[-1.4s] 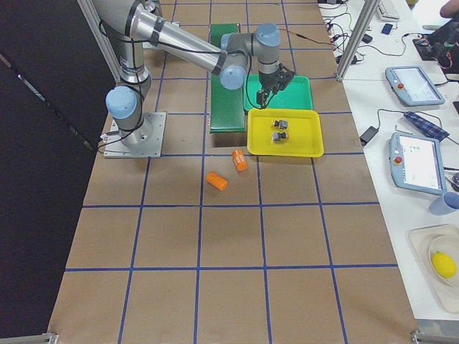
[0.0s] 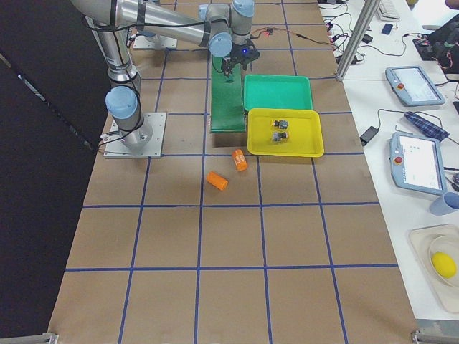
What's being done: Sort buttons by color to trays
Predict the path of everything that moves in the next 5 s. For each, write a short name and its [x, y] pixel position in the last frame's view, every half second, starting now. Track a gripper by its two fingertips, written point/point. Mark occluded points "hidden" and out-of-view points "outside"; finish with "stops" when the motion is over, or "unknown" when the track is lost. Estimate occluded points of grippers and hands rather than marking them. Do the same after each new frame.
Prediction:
green push button with gray body: [229, 77] [229, 80] [229, 82] [229, 84] [237, 77] [248, 75] [264, 86] [273, 92] stops
green push button with gray body: hidden hidden hidden hidden hidden [227, 64] [227, 67] [227, 70] [227, 72] [227, 74] [227, 77]
robot's right gripper: [244, 71]/[228, 77] [245, 72]/[229, 77] [239, 77]/[224, 82] [237, 80]/[223, 84] [238, 80]/[232, 82] [261, 71]/[255, 75] [272, 74]/[261, 81] [255, 71]/[240, 78] [243, 72]/[227, 76] [239, 74]/[223, 78] [236, 76]/[220, 79]

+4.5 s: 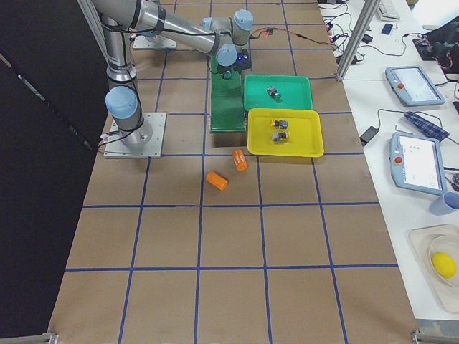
green push button with gray body: [227, 75] [227, 77] [231, 76] [241, 70] [253, 80] [265, 91] stops
robot's right gripper: [239, 75]/[223, 78] [235, 77]/[219, 79] [233, 79]/[223, 81] [245, 71]/[238, 74] [267, 70]/[264, 72] [274, 70]/[265, 78] [261, 69]/[251, 82] [239, 66]/[236, 79] [223, 65]/[223, 79] [226, 55]/[226, 69] [236, 53]/[236, 67]

